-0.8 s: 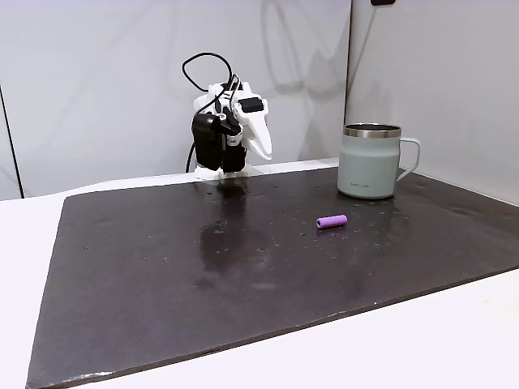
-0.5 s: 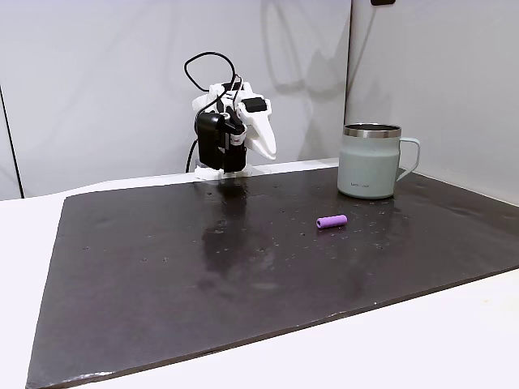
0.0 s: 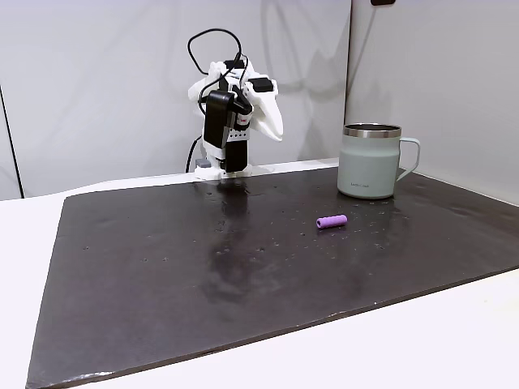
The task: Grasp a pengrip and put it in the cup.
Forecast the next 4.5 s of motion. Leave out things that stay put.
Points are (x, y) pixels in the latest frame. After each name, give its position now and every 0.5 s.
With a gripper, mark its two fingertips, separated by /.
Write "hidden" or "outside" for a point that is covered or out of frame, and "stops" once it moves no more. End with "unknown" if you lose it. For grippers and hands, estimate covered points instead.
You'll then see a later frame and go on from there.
purple pen grip: (332, 221) (332, 221) (332, 221) (332, 221) (332, 221) (331, 221) (325, 216) (330, 188) (344, 149) (358, 109)
white robot gripper: (281, 138)/(279, 141) (310, 121)/(302, 127) (326, 136)/(314, 139) (333, 177)/(319, 173) (339, 208)/(322, 199) (338, 224)/(324, 215) (328, 222)/(321, 216) (332, 194)/(327, 189) (347, 153)/(339, 150) (361, 112)/(352, 110)

